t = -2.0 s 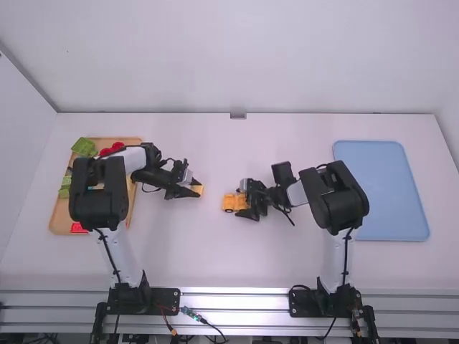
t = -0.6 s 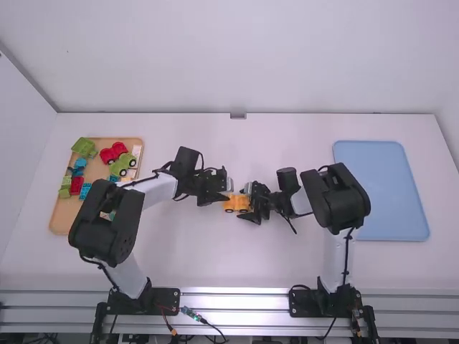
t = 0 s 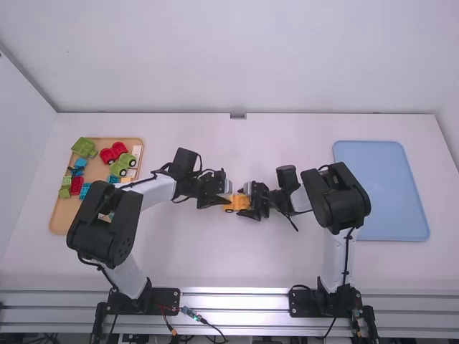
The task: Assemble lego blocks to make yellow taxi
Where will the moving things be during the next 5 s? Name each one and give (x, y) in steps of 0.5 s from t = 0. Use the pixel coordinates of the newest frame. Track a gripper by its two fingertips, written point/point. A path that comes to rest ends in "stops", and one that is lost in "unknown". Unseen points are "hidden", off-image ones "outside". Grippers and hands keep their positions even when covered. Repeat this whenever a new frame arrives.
robot's left gripper: (230, 193)/(230, 201) (232, 195)/(232, 203) (232, 197)/(232, 205) (232, 197)/(232, 205) (232, 198)/(232, 205) (233, 188)/(233, 211) (224, 185)/(225, 207) (230, 197)/(230, 197) (229, 200)/(229, 200) (231, 199)/(231, 199) (232, 199)/(232, 199)

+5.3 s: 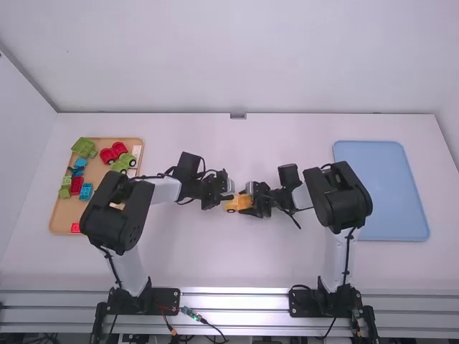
robot's left gripper: (232, 199)/(232, 199) (221, 191)/(221, 191) (205, 151)/(209, 163) (179, 139)/(195, 158) (122, 139)/(151, 144) (110, 159)/(139, 157) (112, 179)/(140, 174) (116, 180)/(136, 177) (116, 181)/(133, 178) (116, 186)/(131, 183) (118, 186)/(134, 184)
robot's right gripper: (239, 210)/(239, 194) (240, 210)/(240, 194) (237, 214)/(238, 194) (241, 215)/(244, 190) (251, 192)/(264, 169) (274, 168)/(297, 153) (279, 164)/(302, 152) (277, 167)/(299, 154) stops

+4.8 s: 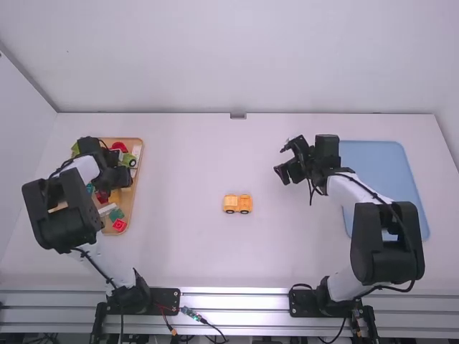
yellow lego block: (126, 184) hidden hidden hidden hidden hidden hidden hidden (255, 187) (264, 194) (274, 201)
robot's left gripper: (117, 184)/(132, 181) (119, 186)/(133, 184) (121, 187)/(133, 185) (121, 185)/(133, 184) (123, 185)/(131, 185) (122, 184)/(129, 184) (146, 161)/(153, 163) (218, 171)/(221, 178) (253, 182)/(253, 190) (273, 197)/(272, 204) (274, 202)/(273, 209)
robot's right gripper: (275, 168)/(297, 154) (275, 168)/(297, 154) (275, 168)/(297, 154) (275, 168)/(297, 154) (275, 168)/(297, 154) (275, 167)/(297, 153) (276, 164)/(297, 150) (294, 160)/(318, 152) (317, 169)/(345, 170) (327, 173)/(359, 173) (324, 177)/(356, 175)

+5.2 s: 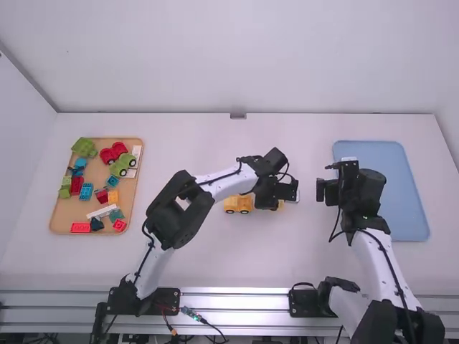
robot's left gripper: (275, 199)/(275, 209) (272, 191)/(271, 217) (238, 147)/(243, 174) (205, 150)/(215, 176) (198, 157)/(210, 182) (196, 157)/(209, 182) (195, 157)/(208, 182) (196, 156)/(208, 181) (195, 153)/(209, 177) stops
robot's right gripper: (319, 179)/(350, 176) (311, 180)/(341, 173) (289, 203)/(309, 184) (278, 212)/(289, 188) (277, 215)/(283, 193) (273, 213)/(276, 198) (274, 209)/(278, 199) (271, 198)/(275, 194) (274, 190)/(280, 192) (277, 196)/(281, 202) (270, 189)/(284, 213)

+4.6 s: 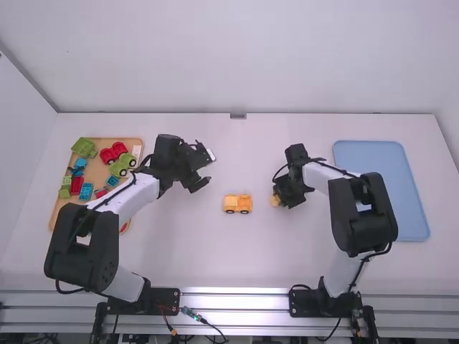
robot's left gripper: (195, 153)/(209, 177) (196, 153)/(210, 177) (196, 154)/(210, 178) (201, 162)/(212, 188) (224, 177)/(224, 205) (227, 177)/(225, 206) (241, 183)/(239, 212) (236, 181)/(235, 209) stops
robot's right gripper: (276, 195)/(281, 204) (274, 193)/(288, 216) (283, 164)/(309, 177) (261, 186)/(279, 167) (267, 191)/(272, 165) (284, 205)/(278, 177) (282, 219)/(274, 192) (278, 213)/(270, 186) (277, 213)/(270, 189) (277, 206)/(274, 189) (275, 205)/(273, 195)

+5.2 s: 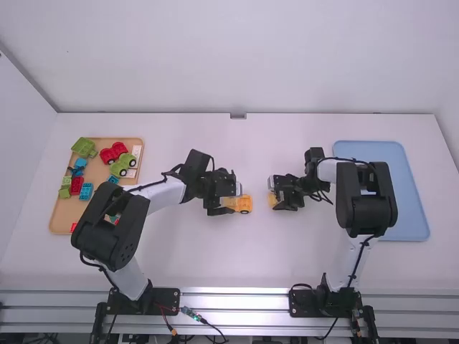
yellow lego block: (274, 199) (274, 200) (274, 200) (274, 199) (274, 199) (275, 199) (275, 199) (275, 196) (269, 194) (260, 195) (259, 194)
robot's right gripper: (274, 208)/(272, 191) (272, 208)/(272, 194) (271, 208)/(271, 194) (271, 207)/(272, 192) (271, 210)/(271, 195) (271, 206)/(270, 194) (271, 203)/(271, 195) (271, 202)/(271, 195) (264, 199)/(263, 192) (257, 200)/(256, 193) (255, 199)/(254, 192)

